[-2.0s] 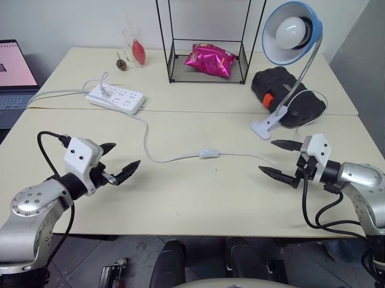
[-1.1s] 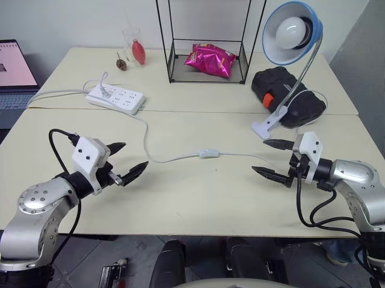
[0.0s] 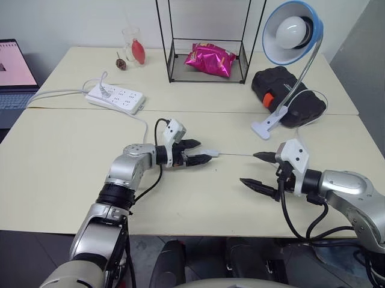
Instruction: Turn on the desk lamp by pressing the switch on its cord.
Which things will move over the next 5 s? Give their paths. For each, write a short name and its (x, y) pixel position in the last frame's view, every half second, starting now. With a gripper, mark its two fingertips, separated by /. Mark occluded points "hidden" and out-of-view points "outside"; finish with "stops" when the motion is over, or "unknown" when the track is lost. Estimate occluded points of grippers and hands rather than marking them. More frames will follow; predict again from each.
white inline cord switch: (209, 154) (209, 154) (211, 156) (212, 158) (211, 159) (210, 159) (212, 154) (217, 144) (215, 140) stops
left gripper: (201, 143)/(212, 157) (202, 148)/(213, 161) (208, 152)/(214, 159) (210, 154)/(215, 161) (207, 155)/(215, 169) (206, 155)/(213, 168) (208, 152)/(213, 160) (213, 142)/(219, 150) (211, 138)/(219, 146) stops
right gripper: (253, 155)/(239, 178) (253, 154)/(239, 177) (253, 152)/(238, 175) (248, 154)/(233, 176) (245, 154)/(231, 177) (245, 154)/(231, 177) (239, 157)/(227, 173) (221, 161)/(218, 160) (217, 147)/(213, 138) (217, 142)/(212, 131) (214, 144)/(209, 136)

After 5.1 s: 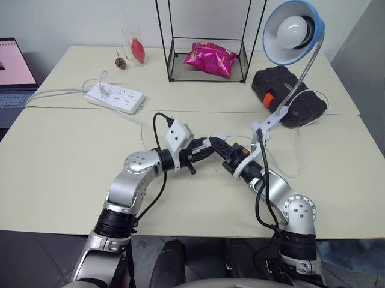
white inline cord switch: (214, 140) (214, 140) (215, 141) (215, 141) (215, 141) (215, 141) (215, 143) (215, 143) (216, 143) (216, 143) (214, 149)
left gripper: (209, 139)/(217, 146) (210, 139)/(217, 147) (211, 139)/(218, 148) (211, 139)/(218, 148) (211, 139)/(218, 148) (211, 139)/(218, 148) (211, 141)/(218, 149) (211, 141)/(218, 149) (211, 141)/(218, 150) (211, 141)/(218, 150) (210, 146)/(216, 155)
right gripper: (214, 144)/(209, 137) (214, 143)/(210, 135) (215, 143)/(211, 134) (215, 144)/(211, 136) (215, 144)/(211, 138) (216, 144)/(211, 134) (217, 145)/(213, 134) (216, 146)/(211, 137) (215, 146)/(212, 139) (215, 146)/(211, 140) (225, 148)/(217, 150)

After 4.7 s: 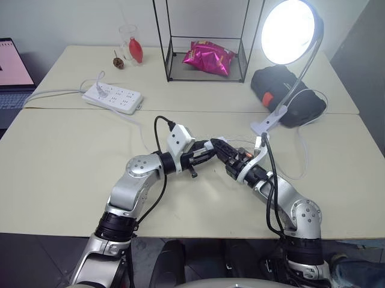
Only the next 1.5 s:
white inline cord switch: (215, 143) (213, 153) (210, 160) (210, 158)
left gripper: (211, 141)/(218, 150) (208, 150)/(215, 159) (206, 157)/(212, 166) (202, 153)/(211, 169)
right gripper: (215, 146)/(211, 139) (231, 150)/(221, 158) (245, 157)/(231, 179) (243, 158)/(232, 185)

